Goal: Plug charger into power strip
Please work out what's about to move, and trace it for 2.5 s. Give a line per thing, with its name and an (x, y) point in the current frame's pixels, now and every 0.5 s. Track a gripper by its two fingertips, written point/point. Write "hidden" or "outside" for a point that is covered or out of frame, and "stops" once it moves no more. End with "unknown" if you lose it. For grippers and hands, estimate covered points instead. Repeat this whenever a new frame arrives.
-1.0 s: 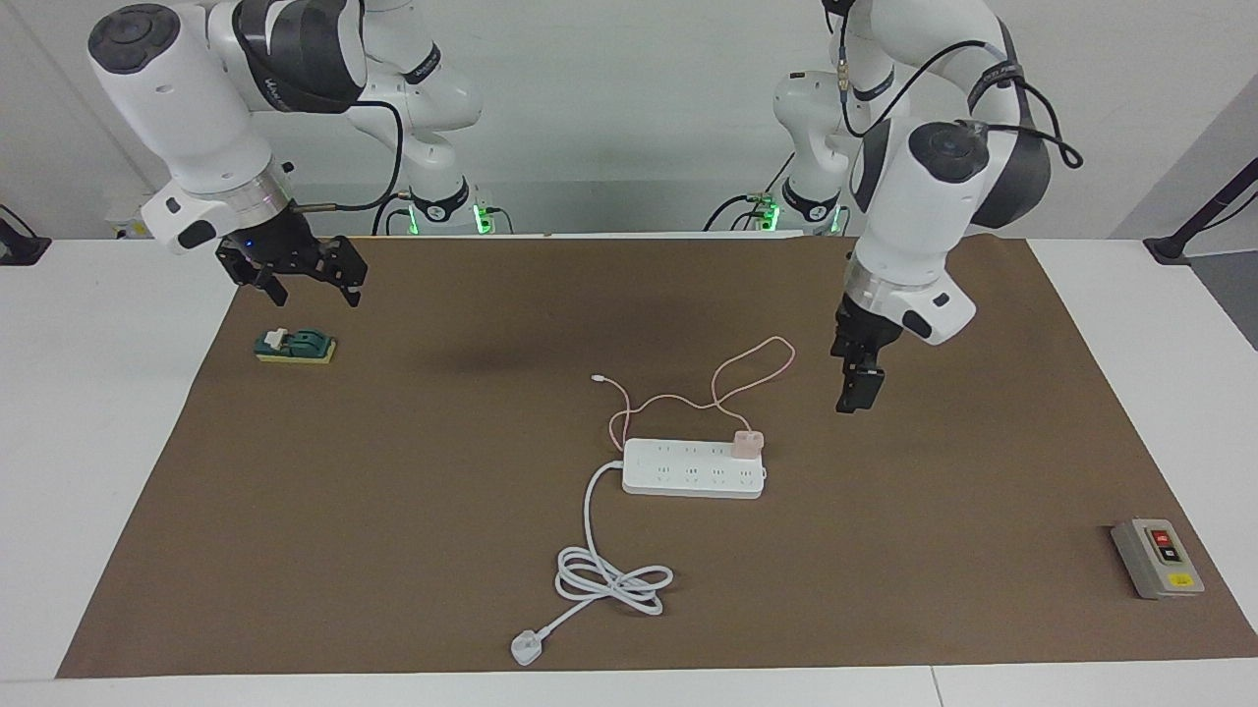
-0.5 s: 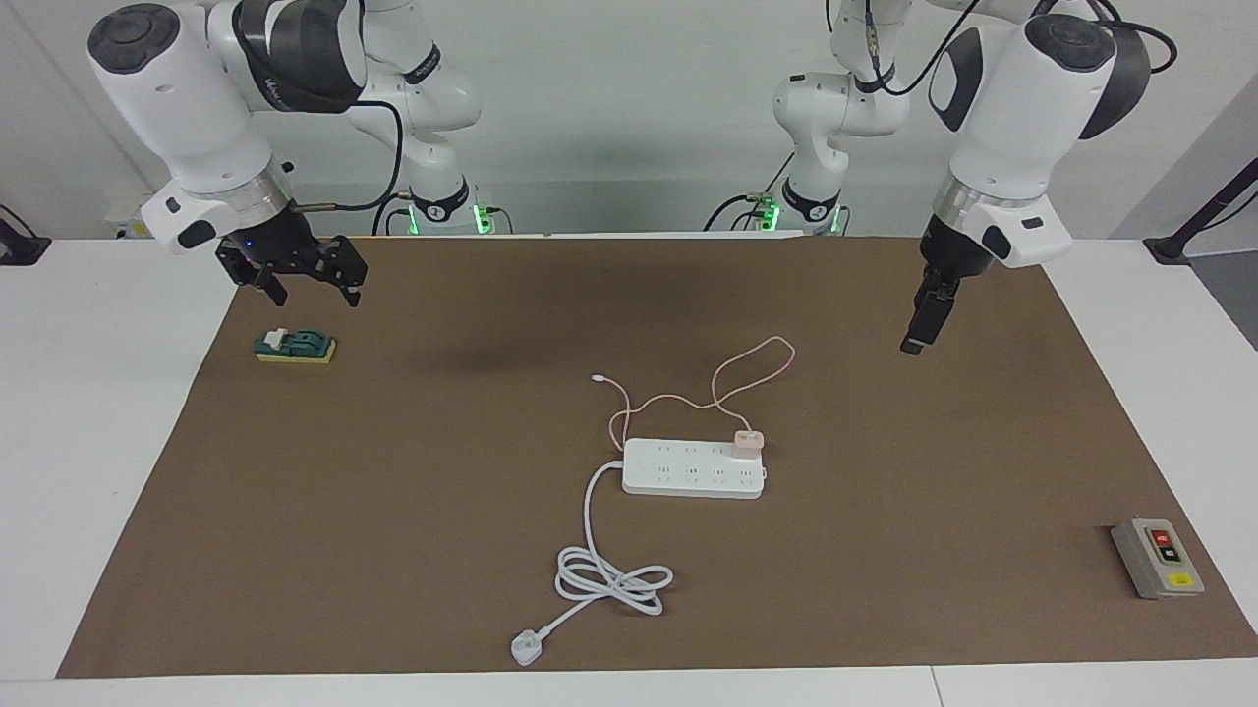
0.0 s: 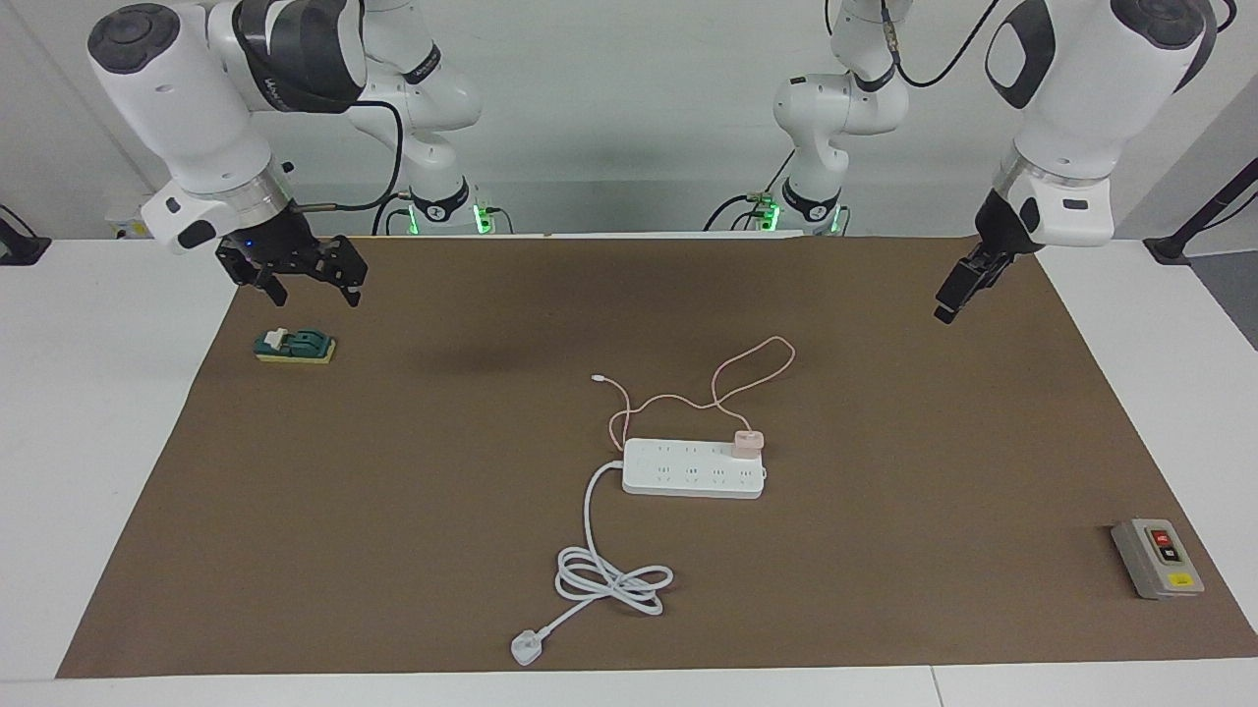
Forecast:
robot's left gripper: (946, 315)/(983, 282) (982, 281)/(1039, 264) (973, 278)/(1033, 268) (964, 274)/(1027, 267) (951, 273)/(1013, 269) (950, 271)/(1011, 267)

